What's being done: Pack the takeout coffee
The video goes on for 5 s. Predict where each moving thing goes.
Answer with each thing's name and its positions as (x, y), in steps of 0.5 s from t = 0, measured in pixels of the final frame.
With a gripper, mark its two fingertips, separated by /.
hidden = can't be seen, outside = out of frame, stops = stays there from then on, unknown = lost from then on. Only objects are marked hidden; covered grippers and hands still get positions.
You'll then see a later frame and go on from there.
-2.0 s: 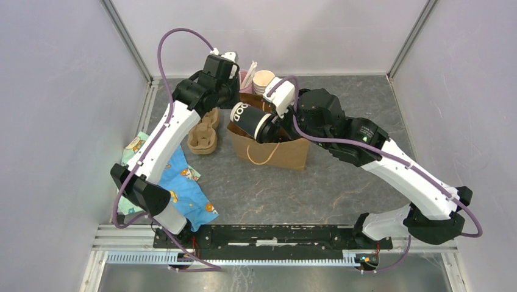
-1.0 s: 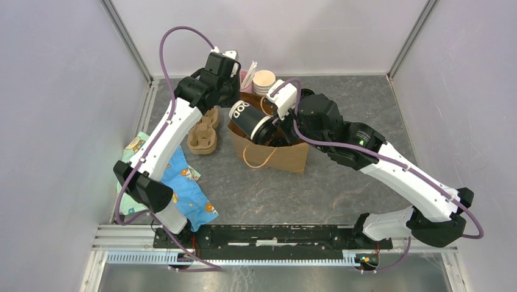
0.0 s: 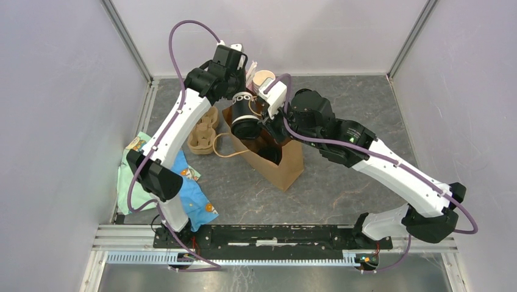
black coffee cup: (246, 116) (243, 116) (248, 117) (252, 119) (251, 121) (252, 122) (258, 128) (260, 140) (260, 153) (263, 152) hidden
brown paper bag: (265, 144) (266, 144) (266, 144) (267, 144) (267, 144) (267, 143) (267, 143) (266, 148) (266, 153) (268, 152) (261, 162)
robot's left gripper: (246, 95)/(246, 95) (248, 96)/(248, 96) (248, 96)/(248, 96) (249, 97)/(249, 97) (248, 99)/(248, 99) (249, 100)/(249, 100) (249, 100)/(249, 100) (249, 106)/(249, 106) (247, 107)/(247, 107) (248, 108)/(248, 108) (235, 126)/(235, 126)
robot's right gripper: (259, 121)/(259, 121) (252, 116)/(252, 116) (265, 115)/(265, 115) (269, 117)/(269, 117) (265, 123)/(267, 121) (251, 132)/(265, 121) (250, 126)/(269, 116) (257, 127)/(274, 112) (259, 142)/(265, 132) (255, 143)/(263, 128) (250, 167)/(254, 161)

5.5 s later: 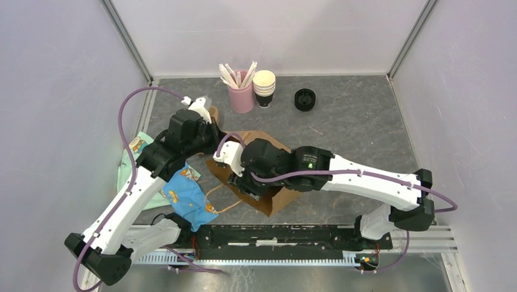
brown paper bag: (254, 172) (259, 171) (266, 168) (268, 167) (269, 167) (268, 166) (267, 166) (267, 166) (268, 168) stops
robot's right gripper: (241, 190)/(245, 179) (253, 187)/(258, 177) (258, 174)/(264, 166) (273, 193)/(274, 184) (256, 169)/(256, 166) (257, 161)/(261, 152) (253, 171)/(254, 163) (246, 172)/(246, 169) (247, 169)/(247, 159) (251, 170)/(252, 151) (256, 173)/(249, 153)

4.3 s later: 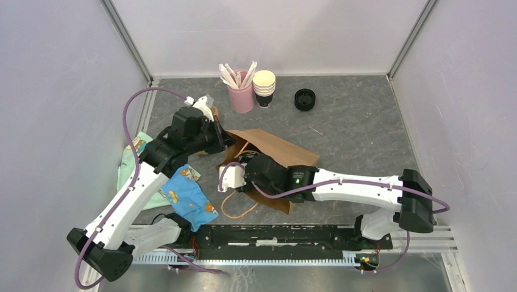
black coffee cup: (250, 161) (251, 163) (251, 164) (249, 162) (246, 158) (244, 155) (243, 154) (242, 153) (241, 151) stops
brown paper bag: (268, 169) (269, 170) (270, 170) (267, 165) (264, 159) (261, 157) (260, 157) (261, 157) (262, 156) (262, 154) (261, 151)
robot's left gripper: (236, 141)/(236, 141) (237, 146)/(237, 146) (237, 146)/(237, 146) (237, 147)/(237, 147) (236, 147)/(236, 147) (229, 147)/(229, 147) stops
robot's right gripper: (249, 171)/(250, 155) (253, 174)/(250, 153) (261, 176)/(250, 158) (257, 175)/(246, 158) (251, 161)/(245, 152) (255, 156)/(254, 154) (260, 160)/(260, 160) (258, 166)/(257, 155) (253, 157)/(253, 150) (248, 151)/(248, 151) (253, 153)/(253, 153)

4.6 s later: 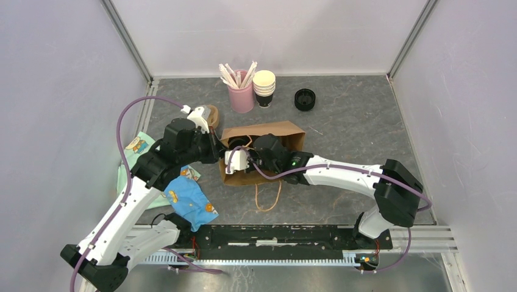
black coffee cup: (241, 148) (243, 147) (245, 146) (251, 142) (262, 132) (269, 127) (269, 129) (271, 142) (278, 162) (278, 177) (271, 186)
brown paper bag: (262, 153) (260, 150) (259, 146) (259, 140) (261, 129) (260, 121) (256, 119) stops
robot's left gripper: (230, 150)/(230, 150) (228, 149)/(228, 149) (231, 143)/(231, 143) (233, 137)/(233, 137) (235, 130)/(235, 130) (230, 126)/(234, 124) (215, 110)/(235, 101) (229, 116)/(243, 109) (231, 133)/(246, 125) (234, 140)/(248, 132) (230, 151)/(245, 144)
robot's right gripper: (248, 151)/(248, 151) (254, 152)/(254, 152) (257, 144)/(257, 144) (265, 137)/(265, 137) (280, 129)/(280, 129) (292, 119)/(292, 119) (291, 119)/(291, 119) (290, 142)/(290, 142) (290, 159)/(290, 159) (288, 175)/(288, 175) (289, 178)/(289, 178)

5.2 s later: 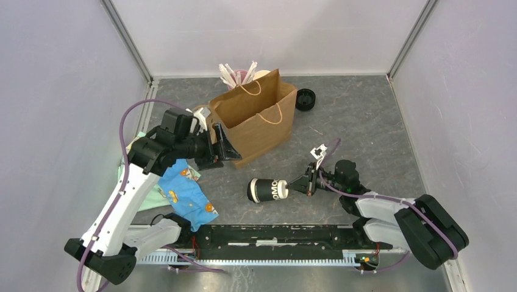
black coffee cup: (267, 190) (268, 195) (269, 199) (275, 207) (274, 206) (268, 202) (263, 201) (258, 197) (247, 192) (239, 190) (237, 188)
robot's left gripper: (224, 164)/(240, 157) (223, 183)/(239, 176) (233, 196)/(243, 184) (243, 207)/(255, 196) (239, 197)/(250, 186) (229, 196)/(241, 184) (230, 197)/(245, 186) (230, 196)/(245, 185) (232, 187)/(246, 176) (230, 179)/(246, 169) (232, 179)/(249, 171)
robot's right gripper: (286, 186)/(286, 186) (284, 187)/(286, 185) (288, 182)/(300, 175) (291, 200)/(303, 184) (279, 215)/(278, 189) (283, 212)/(270, 191) (274, 212)/(261, 194) (265, 207)/(258, 190) (252, 202)/(250, 184) (244, 200)/(244, 182) (240, 199)/(241, 181)

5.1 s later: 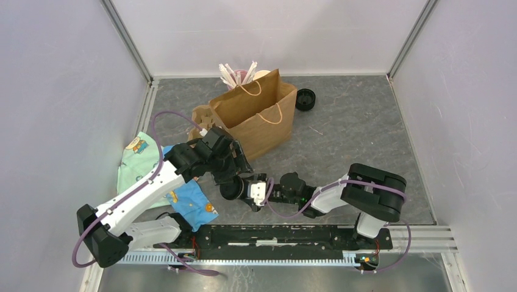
black coffee cup: (236, 188) (237, 187) (238, 190) (240, 189) (240, 189) (240, 189) (241, 190) (242, 189) (245, 188) (251, 195) (245, 183)
robot's left gripper: (234, 179)/(252, 171) (243, 177)/(259, 169) (242, 178)/(258, 170) (235, 181)/(252, 172) (223, 195)/(235, 187) (226, 195)/(236, 189) (231, 196)/(238, 191) (233, 196)/(239, 191) (232, 194)/(241, 187) (220, 182)/(235, 172) (224, 194)/(236, 184)
robot's right gripper: (240, 199)/(241, 180) (241, 199)/(242, 178) (244, 204)/(245, 179) (258, 205)/(264, 181) (251, 188)/(261, 179) (247, 185)/(253, 183) (250, 188)/(255, 186) (248, 187)/(254, 180) (253, 186)/(267, 174) (254, 194)/(269, 177) (245, 178)/(261, 165)

